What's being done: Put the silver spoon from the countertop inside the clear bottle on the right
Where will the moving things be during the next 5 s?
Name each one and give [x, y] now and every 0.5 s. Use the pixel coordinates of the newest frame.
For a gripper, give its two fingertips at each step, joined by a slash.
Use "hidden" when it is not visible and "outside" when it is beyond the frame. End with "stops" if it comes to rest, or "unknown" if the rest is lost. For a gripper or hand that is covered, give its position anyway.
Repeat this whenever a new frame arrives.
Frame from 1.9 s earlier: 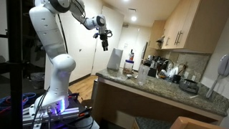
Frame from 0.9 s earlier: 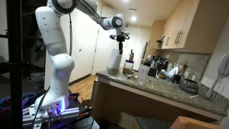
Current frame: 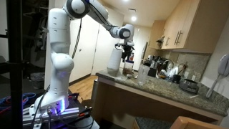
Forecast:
gripper: [124, 62]/[128, 60] [125, 65]/[129, 63] [126, 67]/[133, 65] [127, 70]/[134, 68] [128, 73]/[136, 73] [127, 74]/[135, 74] [126, 76]/[134, 77] [125, 77]/[132, 78] [127, 77]/[130, 78] [129, 77]/[129, 77] [134, 71]/[134, 71]

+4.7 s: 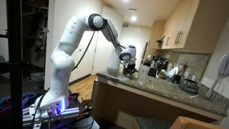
gripper: [131, 76]/[131, 76] [134, 70]/[136, 70] [131, 73]/[137, 73] [127, 74]/[135, 74] [127, 74]/[134, 74] [126, 74]/[134, 73] [128, 79]/[136, 80] [127, 79]/[135, 79] [127, 78]/[134, 79] [128, 78]/[131, 79] [129, 78]/[132, 78]

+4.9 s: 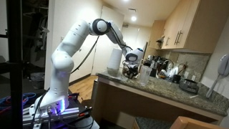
silver spoon: [131, 78] [136, 76] [142, 67] [149, 48] [148, 39] [148, 37] [147, 36] [145, 41] [145, 43] [145, 48] [145, 53]
gripper: [129, 78]/[131, 78] [133, 77]/[136, 77] [141, 66]/[143, 65] [147, 47]/[149, 45] [145, 38]/[148, 36] [143, 34]/[146, 32] [141, 31]/[145, 29] [141, 38]/[144, 38] [141, 40]/[144, 40] [143, 45]/[146, 46] [143, 49]/[146, 50]

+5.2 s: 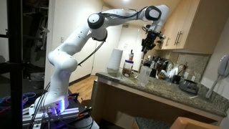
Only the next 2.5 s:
silver spoon: [145, 55] [144, 62] [144, 64] [144, 69] [145, 77] [145, 77]
gripper: [143, 52]/[145, 53] [141, 56]/[143, 58] [140, 59]/[142, 60] [140, 62]/[142, 63] [140, 60]/[144, 63] [142, 56]/[148, 60]

